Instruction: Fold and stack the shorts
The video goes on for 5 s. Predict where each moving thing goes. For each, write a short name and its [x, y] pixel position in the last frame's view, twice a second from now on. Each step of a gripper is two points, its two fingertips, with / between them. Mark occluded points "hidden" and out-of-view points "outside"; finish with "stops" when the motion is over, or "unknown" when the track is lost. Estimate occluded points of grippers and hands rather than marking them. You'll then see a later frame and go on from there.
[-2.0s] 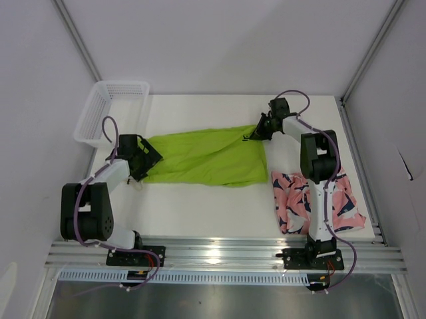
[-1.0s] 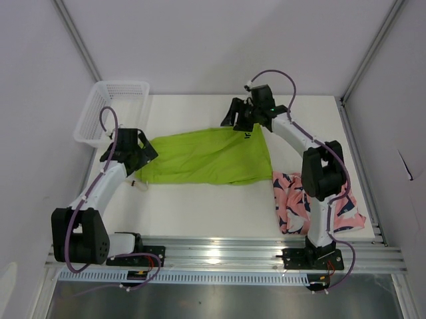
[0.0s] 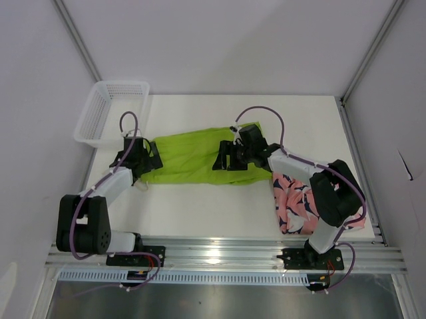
robot's left gripper: [138, 169]/[158, 163] [136, 172]/[157, 167] [133, 174]/[153, 169] [139, 173]/[158, 169] [149, 173]/[160, 171] [152, 173]/[161, 171] [151, 179]/[170, 172] [145, 184]/[160, 172] [153, 182]/[165, 169] [153, 193]/[166, 180] [154, 191]/[167, 178]
robot's right gripper: [213, 168]/[227, 169] [211, 168]/[224, 168] [210, 168]/[222, 168] [209, 168]/[222, 168] [210, 167]/[222, 168] [210, 171]/[222, 172] [201, 168]/[213, 168] [184, 164]/[186, 164] [180, 172]/[181, 172] stops

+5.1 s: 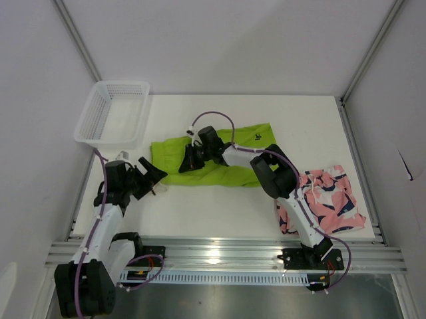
robot's left gripper: [153, 187]/[166, 174] [152, 187]/[166, 173] [151, 188]/[165, 175] [151, 185]/[164, 172] [154, 179]/[167, 167] [159, 176]/[170, 165] [160, 181]/[170, 170] [158, 179]/[169, 168] [157, 179]/[167, 170] [159, 176]/[162, 173] [158, 176]/[166, 166]
robot's right gripper: [180, 172]/[181, 172] [180, 172]/[180, 172] [179, 172]/[180, 172] [179, 172]/[180, 172] [179, 172]/[180, 172] [179, 173]/[180, 173] [179, 173]/[180, 173] [174, 174]/[175, 175] [171, 174]/[171, 174] [174, 179]/[174, 179] [174, 178]/[174, 178]

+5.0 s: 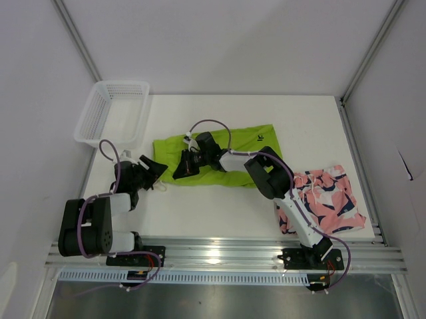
lime green shorts: [222, 158] [223, 159] [224, 160] [224, 160] [217, 161] [218, 161] [218, 162] [211, 162] [205, 164] [198, 164] [198, 164]
robot's left gripper: [158, 176]/[166, 166] [159, 171]/[167, 160] [164, 168]/[167, 164] [165, 169]/[166, 167] [158, 176]/[163, 171] [157, 171]/[167, 160] [161, 169]/[162, 167] [153, 171]/[154, 169] [143, 174]/[145, 172] [137, 177]/[139, 175] [136, 178]/[138, 176]
robot's right gripper: [174, 178]/[174, 178] [174, 177]/[174, 177] [174, 177]/[175, 177] [182, 172]/[185, 172] [181, 168]/[184, 168] [181, 169]/[183, 169] [181, 168]/[183, 168] [193, 166]/[194, 166] [211, 164]/[212, 164] [228, 157]/[237, 158] [253, 171]/[267, 174]

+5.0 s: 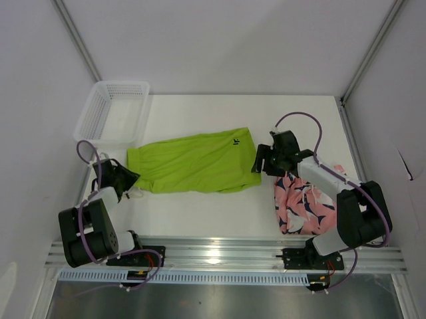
robot's right gripper: [252, 171]/[267, 173] [251, 174]/[262, 176] [253, 179]/[253, 179] [264, 185]/[264, 185] [263, 164]/[270, 166] [246, 135]/[253, 137] [240, 125]/[246, 127] [244, 126]/[244, 126] [249, 126]/[250, 126] [251, 123]/[254, 125] [209, 130]/[209, 130]

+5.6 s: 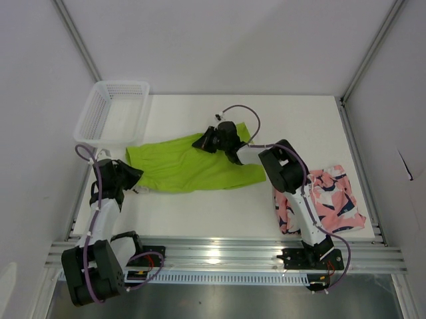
lime green shorts: [199, 163] [201, 163] [202, 163] [204, 163] [205, 166] [200, 170] [203, 173] [208, 172] [213, 171] [218, 170] [219, 169]
robot's left gripper: [140, 173]/[142, 172] [146, 159]/[148, 157] [152, 155]/[154, 154] [152, 170]/[154, 168] [151, 169]/[153, 168] [151, 160]/[154, 159] [159, 154]/[162, 154] [152, 173]/[155, 172] [158, 188]/[160, 187] [158, 193]/[160, 191] [158, 195]/[160, 193]
robot's right gripper: [193, 145]/[193, 145] [189, 150]/[189, 150] [194, 138]/[196, 138] [208, 171]/[209, 171] [206, 182]/[206, 182] [189, 188]/[189, 188] [179, 192]/[179, 192] [196, 187]/[196, 187] [205, 185]/[211, 185] [186, 199]/[196, 184] [162, 204]/[169, 184]

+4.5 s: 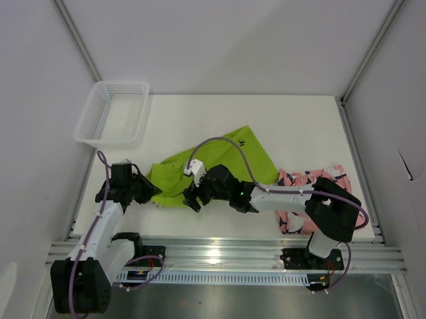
lime green shorts: [218, 170] [219, 169] [220, 169] [221, 169] [222, 170] [224, 170] [225, 171] [226, 171] [226, 171] [220, 169] [211, 166]
robot's left gripper: [158, 193]/[160, 191] [158, 195]/[160, 193] [159, 196]/[161, 194] [159, 197]/[161, 195] [157, 201]/[168, 188] [160, 204]/[170, 191] [158, 196]/[166, 186] [161, 191]/[165, 184] [163, 185]/[165, 183] [159, 170]/[161, 168] [155, 168]/[157, 166]
robot's right gripper: [184, 200]/[193, 185] [162, 205]/[168, 185] [158, 211]/[162, 192] [161, 200]/[161, 200] [166, 203]/[166, 203] [167, 203]/[167, 203] [168, 204]/[168, 204] [168, 204]/[168, 204] [167, 208]/[168, 203] [179, 180]/[182, 175] [223, 158]/[223, 158]

